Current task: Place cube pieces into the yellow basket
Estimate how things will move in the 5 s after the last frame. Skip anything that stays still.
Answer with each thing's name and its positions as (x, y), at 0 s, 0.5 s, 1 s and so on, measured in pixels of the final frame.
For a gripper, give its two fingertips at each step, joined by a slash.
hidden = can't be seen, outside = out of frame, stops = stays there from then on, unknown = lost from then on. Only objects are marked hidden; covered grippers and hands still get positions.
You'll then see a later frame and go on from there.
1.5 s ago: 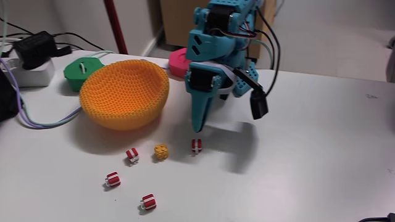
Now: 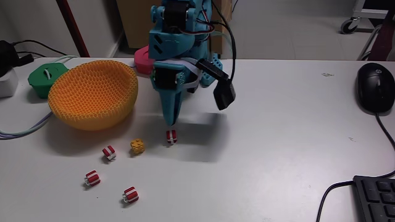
red and white striped cube: (172, 137) (172, 137) (172, 137) (150, 132) (113, 125) (108, 117) (103, 109) (101, 105) (101, 105) (101, 105) (103, 103)
yellow cube: (138, 146) (138, 146) (138, 146) (138, 146) (138, 146) (138, 146) (138, 146) (137, 146) (136, 143) hidden (87, 91)
teal robot gripper: (170, 126)/(173, 120) (169, 134)/(173, 126) (168, 141)/(173, 131) (144, 137)/(151, 128) (105, 128)/(115, 122) (113, 132)/(123, 122) (120, 136)/(131, 122) (137, 148)/(147, 131) (137, 150)/(144, 137) (112, 127)/(119, 118) (66, 92)/(83, 85)

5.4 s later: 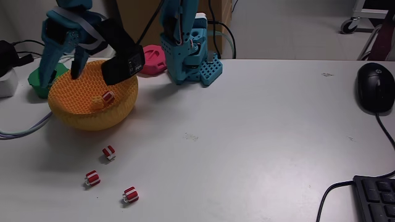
red and white striped cube: (109, 153) (109, 153) (109, 153) (98, 138) (66, 150) (55, 157) stops
red and white striped cube: (92, 178) (92, 178) (92, 178) (92, 178) (92, 178) (92, 178) (92, 178) (92, 177) (90, 171) (90, 168) (90, 168)
teal robot gripper: (43, 88)/(75, 78) (103, 144)/(126, 131) (104, 156)/(123, 144) (96, 142)/(105, 136) (90, 103)/(101, 101) (72, 108)/(101, 99) (83, 171)/(109, 156) (82, 179)/(105, 165) (71, 139)/(85, 133) (69, 124)/(81, 119) (80, 146)/(101, 135)

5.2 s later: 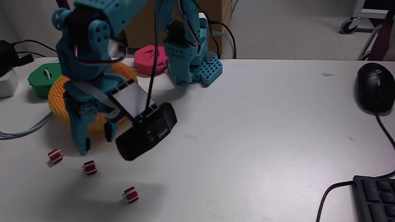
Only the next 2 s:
teal robot gripper: (84, 155)/(109, 142) (77, 175)/(102, 163) (72, 177)/(98, 165) (69, 133)/(88, 125) (65, 88)/(79, 84)

